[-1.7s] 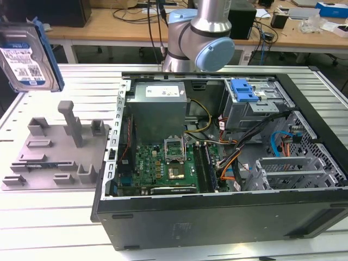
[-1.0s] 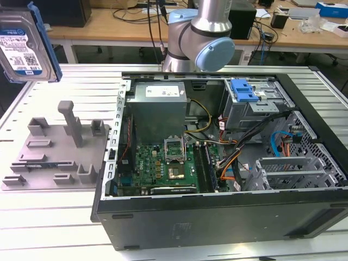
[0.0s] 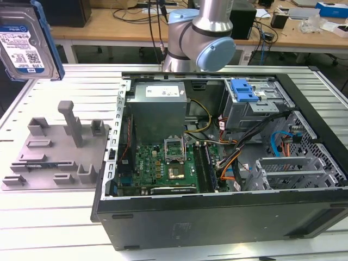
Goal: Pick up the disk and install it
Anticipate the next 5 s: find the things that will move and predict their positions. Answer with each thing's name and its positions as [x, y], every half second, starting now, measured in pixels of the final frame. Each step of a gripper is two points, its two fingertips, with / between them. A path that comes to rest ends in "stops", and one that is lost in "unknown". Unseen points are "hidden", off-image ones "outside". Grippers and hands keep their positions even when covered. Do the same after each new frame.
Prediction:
hard disk in blue caddy: [24, 42] [31, 42] [41, 42] [59, 45] [77, 48] [95, 51] [105, 55] [115, 58] [116, 63] [119, 68] [132, 73]
gripper: [1, 26]/outside [9, 25]/[2, 31] [20, 23]/[14, 29] [51, 28]/[46, 35] [65, 30]/[61, 37] [79, 32]/[75, 39] [93, 34]/[90, 42] [100, 38]/[97, 46] [101, 43]/[98, 51] [102, 48]/[99, 57] [113, 54]/[111, 64]

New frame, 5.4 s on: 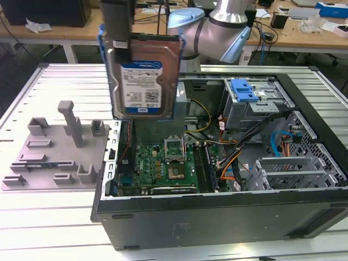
hard disk in blue caddy: [142, 77] [159, 80] [179, 83] [202, 85] [220, 87] [224, 87] stops
gripper: [126, 56]/[125, 66] [143, 59]/[143, 69] [169, 61]/[170, 72] [187, 63]/[189, 73] [207, 64]/[211, 74] stops

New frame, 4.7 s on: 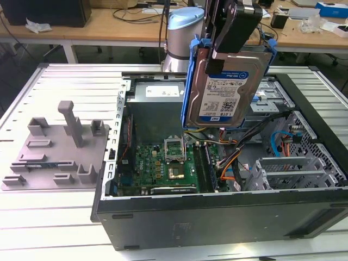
hard disk in blue caddy: [225, 87] [226, 87] [228, 87] [230, 88] [232, 88] [234, 89] [241, 92] [253, 100] [266, 107] [278, 111] [288, 112]
gripper: [209, 64]/[212, 74] [209, 64]/[212, 74] [211, 64]/[215, 74] [212, 64]/[215, 76] [212, 64]/[215, 76] [214, 65]/[218, 76] [227, 69]/[232, 81] [239, 77]/[245, 90] [250, 84]/[256, 98] [269, 89]/[276, 103] [288, 90]/[297, 105]

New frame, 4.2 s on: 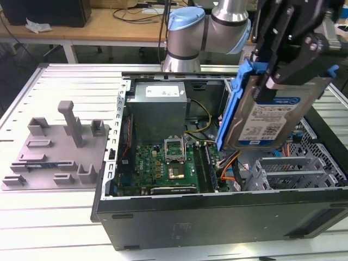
hard disk in blue caddy: [271, 110] [282, 111] [293, 113] [303, 114] [314, 115] [319, 116] [319, 116] [319, 116] [318, 117] [318, 119] [317, 120]
gripper: [258, 87]/[265, 101] [278, 90]/[286, 104] [296, 90]/[305, 104] [308, 90]/[318, 104] [315, 91]/[326, 105] [316, 91]/[326, 105] [315, 91]/[326, 105] [315, 91]/[325, 105] [315, 92]/[325, 107] [314, 94]/[324, 108] [313, 96]/[323, 110]

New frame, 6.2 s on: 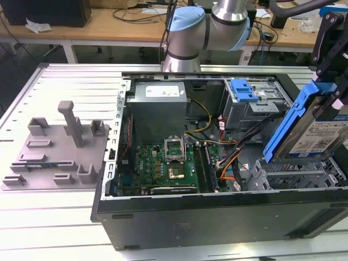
hard disk in blue caddy: [315, 125] [315, 127] [314, 128] [314, 129] [313, 131] [313, 132] [311, 134] [310, 137] [309, 139] [307, 142] [306, 145]
gripper: [312, 102]/[321, 116] [311, 104]/[321, 118] [310, 106]/[320, 120] [310, 107]/[320, 121] [309, 108]/[319, 122] [309, 110]/[318, 124] [308, 112]/[317, 126] [306, 115]/[315, 129] [304, 118]/[313, 132] [302, 122]/[310, 136] [299, 125]/[308, 139]

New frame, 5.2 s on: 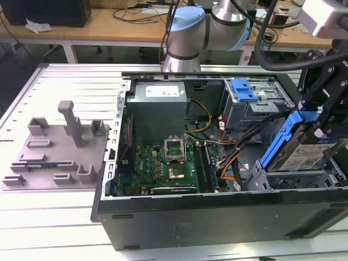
hard disk in blue caddy: [305, 146] [304, 149] [293, 165] [282, 180] stops
gripper: [299, 126]/[307, 141] [297, 129]/[305, 143] [295, 132]/[303, 147] [293, 130]/[304, 151] [293, 130]/[304, 151] [293, 130]/[304, 151] [293, 130]/[304, 151] [292, 130]/[304, 150] [288, 124]/[300, 142] [282, 114]/[293, 130] [297, 108]/[309, 123]

